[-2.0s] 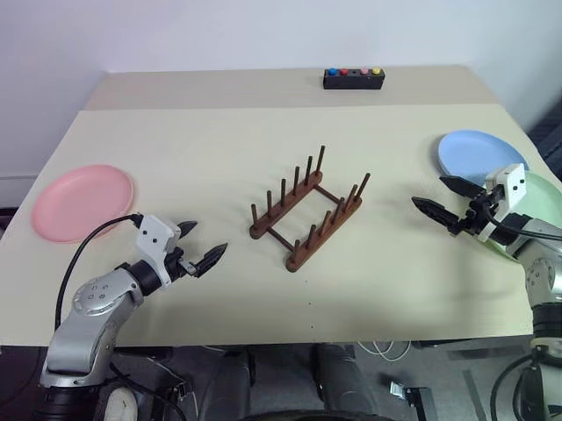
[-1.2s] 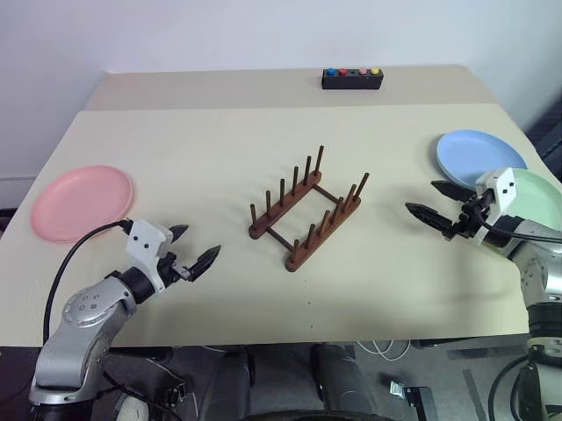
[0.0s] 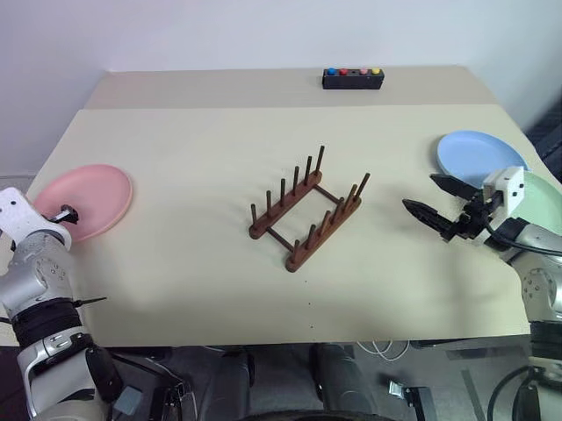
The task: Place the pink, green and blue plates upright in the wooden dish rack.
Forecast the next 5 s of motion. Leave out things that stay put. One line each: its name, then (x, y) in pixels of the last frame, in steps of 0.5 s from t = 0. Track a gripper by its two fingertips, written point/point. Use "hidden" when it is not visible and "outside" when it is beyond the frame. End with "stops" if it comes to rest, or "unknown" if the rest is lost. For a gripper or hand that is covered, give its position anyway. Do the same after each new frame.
pink plate: (83, 203) (97, 198) (116, 160) (225, 68) (225, 67) (100, 185) (111, 194) stops
wooden dish rack: (308, 211) (308, 211) (308, 211) (308, 211) (308, 211) (308, 211) (308, 211) (308, 211) (311, 211) (318, 209) (332, 207)
left gripper: (42, 225)/(67, 207) (49, 221)/(54, 217) (60, 171)/(64, 168) (155, 55)/(162, 53) (155, 52)/(161, 50) (49, 203)/(54, 201) (61, 221)/(79, 201) (118, 196)/(152, 202) (258, 252)/(279, 288) (273, 236)/(308, 266) (288, 235)/(307, 256)
right gripper: (429, 175)/(402, 200) (416, 166)/(391, 197) (396, 161)/(372, 196) (312, 131)/(296, 184) (310, 128)/(297, 180) (385, 113)/(357, 160) (394, 132)/(365, 175) (425, 170)/(397, 205) (417, 203)/(394, 235) (410, 215)/(387, 247) (406, 223)/(384, 253)

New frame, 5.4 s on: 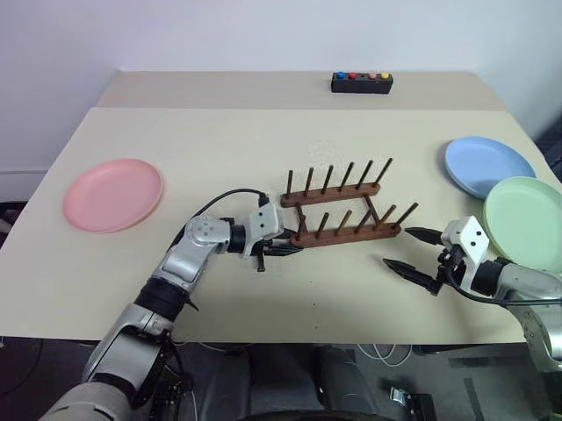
pink plate: (111, 196) (111, 196) (111, 196) (111, 196) (111, 196) (111, 196) (111, 196) (109, 196) (122, 191) (215, 113) (280, 100)
wooden dish rack: (343, 206) (350, 208) (350, 208) (351, 206) (348, 194) stops
left gripper: (299, 234)/(304, 248) (296, 219)/(303, 250) (289, 255)/(291, 265) (306, 249)/(308, 254) (305, 231)/(307, 234) (227, 195)/(248, 202) (107, 167)/(148, 171) (66, 207)/(89, 197) (73, 207)/(81, 202) (160, 103)/(165, 101) (225, 78)/(230, 75)
right gripper: (404, 229)/(382, 259) (408, 234)/(386, 263) (400, 254)/(394, 262) (392, 248)/(390, 250) (384, 232)/(383, 235) (364, 230)/(363, 234) (342, 231)/(342, 235) (339, 229)/(338, 234) (340, 228)/(339, 232) (311, 183)/(310, 189) (290, 145)/(285, 183)

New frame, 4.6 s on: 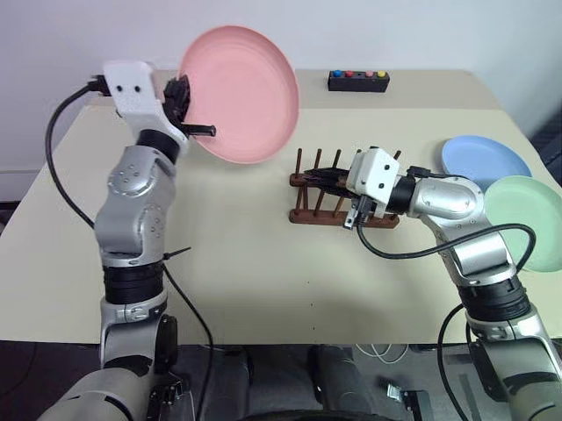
pink plate: (238, 94) (291, 102) (299, 95) (330, 72) (382, 62) (398, 103) (407, 120) (410, 126) (414, 136) (410, 165) (410, 164)
left gripper: (181, 78)/(186, 75) (236, 78)/(241, 75) (243, 73)/(249, 70) (205, 55)/(230, 48) (172, 73)/(220, 68) (228, 179)/(259, 195) (257, 223)/(280, 250) (266, 227)/(289, 257) stops
right gripper: (304, 172)/(303, 178) (287, 139)/(280, 184) (291, 158)/(293, 165) (315, 134)/(315, 141) (363, 109)/(358, 114) (398, 127)/(389, 131) (419, 132)/(408, 135) (426, 135)/(414, 137) (429, 141)/(418, 143) (443, 126)/(425, 134) (530, 89)/(526, 99)

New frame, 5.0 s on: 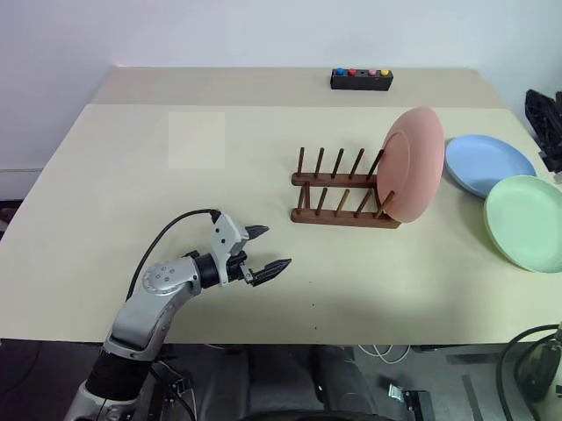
green plate: (530, 222) (530, 217) (530, 211) (530, 121) (532, 11) (385, 42) (372, 104) (367, 130) (365, 141) (365, 151) (364, 161)
blue plate: (486, 166) (489, 165) (492, 163) (498, 163) stops
left gripper: (270, 228)/(292, 259) (273, 227)/(294, 259) (275, 229)/(296, 261) (275, 229)/(296, 261) (276, 229)/(297, 261) (268, 211)/(292, 243) (259, 210)/(283, 241) stops
right gripper: (530, 89)/(526, 99) (520, 151)/(513, 161) (497, 206)/(485, 218) (494, 127)/(480, 135) (493, 28)/(475, 34) (416, 39)/(391, 41) (391, 103)/(378, 103) (381, 124)/(370, 123) (390, 114)/(377, 117) (403, 101)/(387, 108) (416, 87)/(397, 98)

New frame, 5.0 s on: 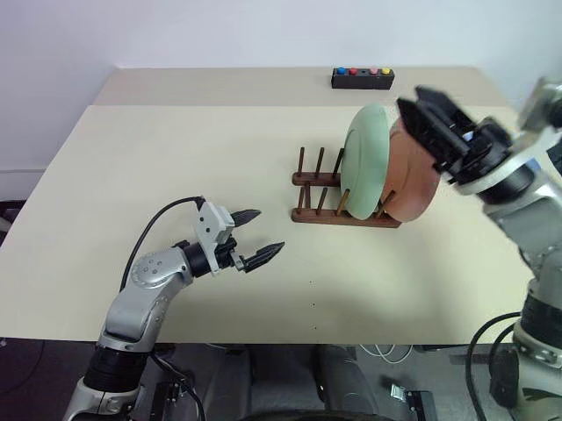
blue plate: (497, 166) (497, 166) (492, 164) (496, 159) (496, 162) (495, 166) (494, 168) (504, 173) (514, 178) (533, 126) (490, 22)
left gripper: (262, 211)/(285, 242) (263, 210)/(286, 242) (265, 210)/(288, 243) (265, 214)/(288, 246) (267, 213)/(290, 245) (269, 212)/(291, 245) (271, 214)/(293, 247) (274, 216)/(296, 250) (276, 217)/(298, 252) (279, 217)/(301, 253) (267, 213)/(289, 246)
right gripper: (416, 87)/(397, 98) (542, 93)/(496, 107) (481, 175)/(452, 189) (475, 182)/(466, 190) (479, 179)/(461, 190) (483, 176)/(456, 190) (487, 175)/(454, 191) (484, 180)/(461, 192) (480, 185)/(468, 194) (497, 147)/(489, 152) (451, 39)/(442, 46)

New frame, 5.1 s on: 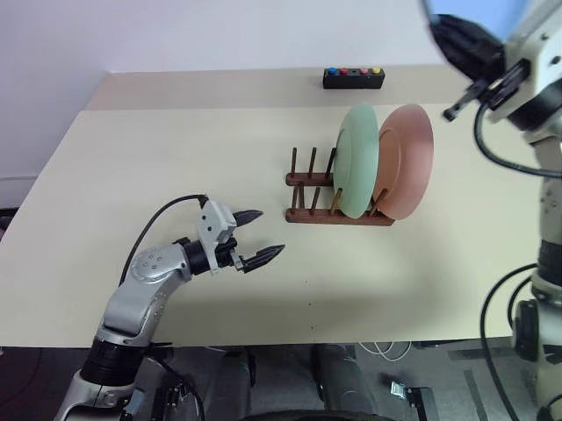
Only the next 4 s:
blue plate: (479, 0) (383, 35) (336, 80) (307, 118) (309, 137) (310, 157) (312, 159) stops
left gripper: (263, 212)/(285, 245) (253, 208)/(275, 239) (246, 207)/(269, 237) (241, 206)/(265, 236) (241, 206)/(265, 236) (241, 206)/(265, 236) (242, 206)/(266, 236) (243, 207)/(267, 236) (231, 211)/(256, 238)
right gripper: (438, 14)/(429, 23) (373, 47)/(364, 53) (342, 79)/(334, 81) (322, 103)/(314, 103) (323, 102)/(315, 102) (324, 102)/(315, 102) (332, 89)/(320, 89) (428, 113)/(403, 129) (470, 176)/(441, 200)

